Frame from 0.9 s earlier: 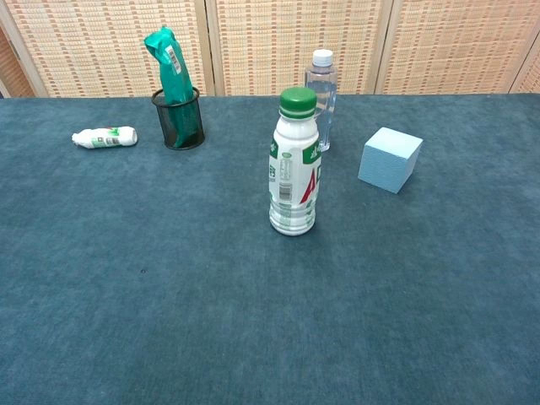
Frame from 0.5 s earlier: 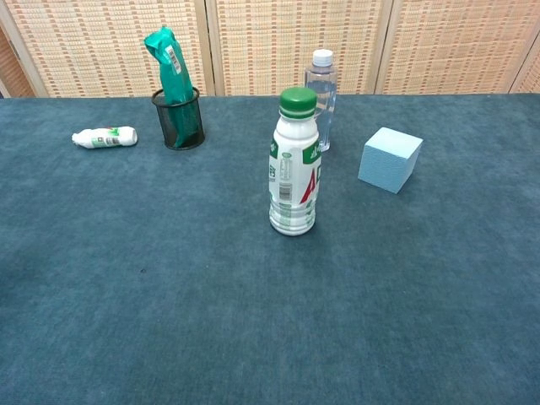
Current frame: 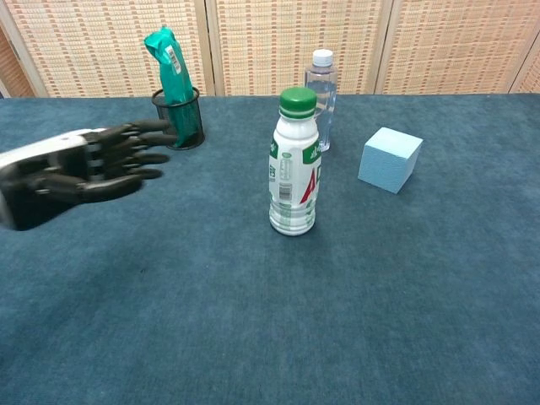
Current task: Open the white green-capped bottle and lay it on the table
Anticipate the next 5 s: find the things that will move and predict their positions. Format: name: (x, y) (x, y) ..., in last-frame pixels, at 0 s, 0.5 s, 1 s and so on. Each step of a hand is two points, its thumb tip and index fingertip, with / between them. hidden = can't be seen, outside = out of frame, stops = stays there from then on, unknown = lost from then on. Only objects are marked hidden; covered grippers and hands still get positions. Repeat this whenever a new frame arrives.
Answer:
white bottle with green and red label: (294, 169) (294, 169) (297, 169) (305, 170) (309, 160) (260, 176) (242, 187) (246, 199) (250, 201) stops
green bottle cap: (298, 100) (298, 100) (303, 101) (321, 104) (330, 91) (272, 100) (250, 113) (262, 131) (270, 134) (275, 135) (275, 143)
left robot hand: (140, 181)/(169, 124) (235, 177)/(243, 120) (294, 178)/(289, 120) (321, 179)/(310, 126) (325, 167)/(315, 122) (273, 185)/(260, 139) (255, 194)/(241, 150) (261, 208)/(249, 160) (265, 210)/(255, 164) (268, 212)/(259, 166) (273, 217)/(263, 178)
right robot hand: outside outside outside outside outside (538, 181)/(526, 79) (443, 172)/(381, 74) (387, 184)/(315, 99) (359, 195)/(296, 122) (337, 201)/(283, 123) (320, 205)/(261, 128)

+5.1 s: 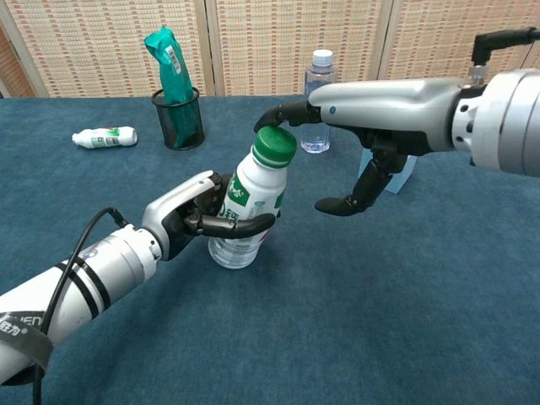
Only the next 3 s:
white bottle with green and red label: (251, 202) (249, 200) (241, 197) (211, 189) (181, 198) (184, 222) (180, 231)
green bottle cap: (275, 144) (264, 170) hidden hidden hidden hidden hidden
left robot hand: (273, 219)/(264, 181) (272, 213)/(263, 182) (266, 212)/(258, 181) (234, 205)/(233, 163) (192, 223)/(215, 152) (176, 246)/(210, 173) (138, 227)/(182, 148)
right robot hand: (316, 206)/(256, 130) (300, 211)/(230, 129) (360, 170)/(303, 89) (443, 179)/(382, 94) (524, 209)/(461, 117) (538, 232)/(504, 140) outside

